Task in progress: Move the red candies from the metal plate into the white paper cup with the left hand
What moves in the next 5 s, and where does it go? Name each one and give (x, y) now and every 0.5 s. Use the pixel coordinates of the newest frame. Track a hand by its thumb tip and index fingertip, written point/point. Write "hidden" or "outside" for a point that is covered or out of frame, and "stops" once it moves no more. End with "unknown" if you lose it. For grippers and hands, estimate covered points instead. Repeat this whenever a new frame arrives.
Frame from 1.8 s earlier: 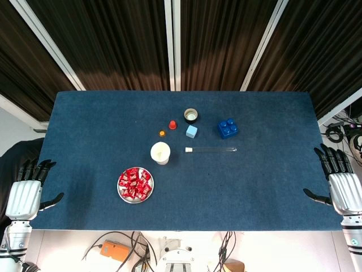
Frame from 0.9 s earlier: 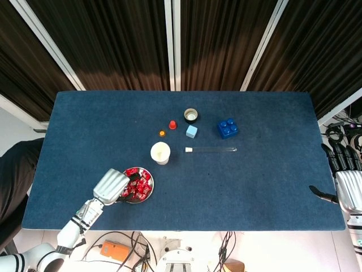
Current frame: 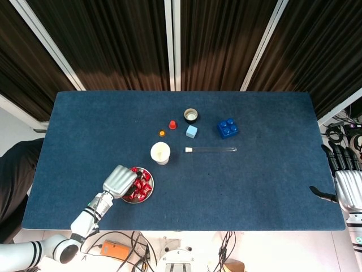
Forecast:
red wrapped candy: (138, 183) (138, 180) (158, 152) (162, 156) stops
red wrapped candy: (144, 181) (144, 181) (144, 181) (144, 181) (144, 181) (145, 182) (145, 184) (146, 180) (151, 160) (159, 150) (160, 154)
left robot hand: (136, 188)/(141, 173) (141, 186)/(142, 171) (157, 155)/(157, 144) (153, 154)/(158, 135) (146, 171)/(153, 152) (144, 185)/(151, 171) (143, 187)/(151, 176) (143, 182)/(149, 173) (149, 164)/(154, 154) (156, 152)/(160, 139) (144, 162)/(150, 141)
right robot hand: (310, 187)/(322, 145) (311, 189)/(324, 147) (315, 190)/(329, 148) (315, 189)/(330, 148) (315, 189)/(329, 147) (315, 190)/(330, 148) (316, 191)/(331, 149) (316, 191)/(330, 149) (316, 191)/(330, 150) (319, 192)/(334, 150) (316, 191)/(331, 149)

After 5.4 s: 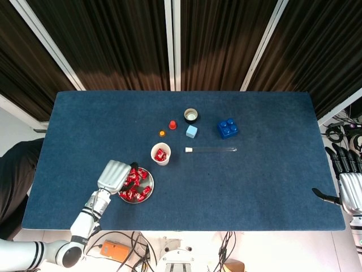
red wrapped candy: (134, 183) (135, 183) (135, 184) (137, 176) (156, 157) (163, 150) (163, 155) stops
left robot hand: (133, 184)/(137, 168) (136, 187)/(139, 173) (139, 189)/(139, 177) (139, 181)/(140, 170) (157, 161)/(158, 150) (162, 154)/(164, 142) (146, 157)/(150, 140) (137, 177)/(141, 159) (136, 184)/(137, 168) (136, 184)/(135, 171) (137, 179)/(138, 168)
right robot hand: (312, 189)/(325, 147) (313, 189)/(326, 148) (313, 189)/(326, 148) (313, 189)/(327, 148) (317, 190)/(331, 149) (317, 191)/(332, 150) (316, 190)/(331, 149) (311, 189)/(325, 148) stops

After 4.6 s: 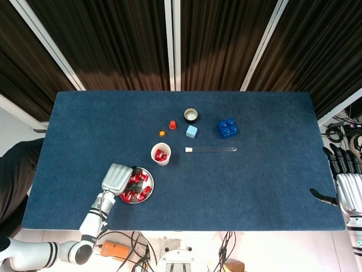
red wrapped candy: (134, 178) (132, 176) (147, 163) (160, 151) stops
red wrapped candy: hidden hidden hidden hidden (129, 173) (129, 173) (129, 174) (129, 173) (138, 165) (157, 154) (161, 154)
left robot hand: (136, 184)/(135, 171) (137, 179)/(138, 167) (150, 166)/(151, 154) (159, 155)/(160, 142) (141, 162)/(143, 145) (129, 177)/(131, 161) (128, 181)/(131, 167) (127, 180)/(131, 167) (136, 173)/(140, 161) (157, 158)/(159, 147) (158, 158)/(161, 143)

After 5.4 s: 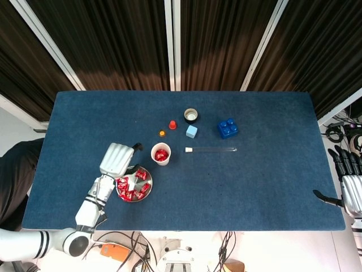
red wrapped candy: (123, 181) (124, 181) (125, 181) (126, 179) (132, 173) (152, 161) (164, 154) (161, 154) stops
left robot hand: (139, 165)/(142, 148) (121, 181)/(127, 166) (122, 183)/(128, 169) (124, 184)/(129, 171) (128, 177)/(132, 166) (150, 165)/(152, 154) (162, 158)/(164, 144) (150, 165)/(153, 147) (140, 176)/(143, 161) (141, 181)/(146, 167) (140, 180)/(144, 168)

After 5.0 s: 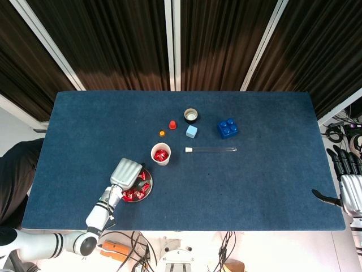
red wrapped candy: (141, 176) (143, 164) (161, 152) stops
red wrapped candy: hidden (123, 188) hidden (123, 188) (123, 188) (123, 188) (123, 187) (124, 185) (124, 184) (139, 171) (157, 157)
left robot hand: (140, 180)/(144, 168) (143, 168)/(143, 158) (162, 156)/(162, 145) (155, 160)/(160, 139) (128, 172)/(130, 158) (117, 190)/(125, 171) (119, 192)/(126, 173) (125, 190)/(129, 175) (126, 189)/(128, 177) (139, 175)/(141, 165) (158, 161)/(161, 149)

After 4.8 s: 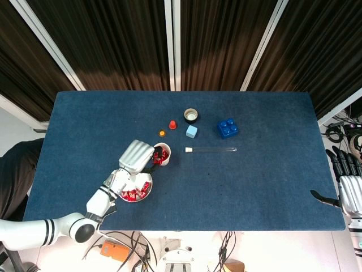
red wrapped candy: (157, 160) (158, 152) (157, 152) (157, 152) (157, 152) (157, 152) (157, 152) (157, 152) (157, 152) (157, 152) hidden
red wrapped candy: (145, 186) (145, 186) (145, 186) (145, 186) (145, 186) (145, 184) (143, 183) (137, 182) (141, 172) (158, 155) (162, 153)
red wrapped candy: (140, 193) (140, 193) (140, 193) (140, 193) (140, 193) (140, 189) (137, 187) hidden (135, 188) stops
red wrapped candy: (132, 195) (132, 195) (132, 195) (132, 195) (132, 194) hidden hidden hidden (126, 190) (126, 190) hidden
left robot hand: (158, 164)/(160, 154) (157, 157)/(162, 142) (143, 165)/(149, 145) (130, 189)/(138, 170) (135, 200)/(145, 179) (140, 196)/(147, 178) (139, 193)/(145, 177) (135, 191)/(142, 177) (144, 175)/(146, 167) (161, 160)/(162, 149) (166, 157)/(167, 147)

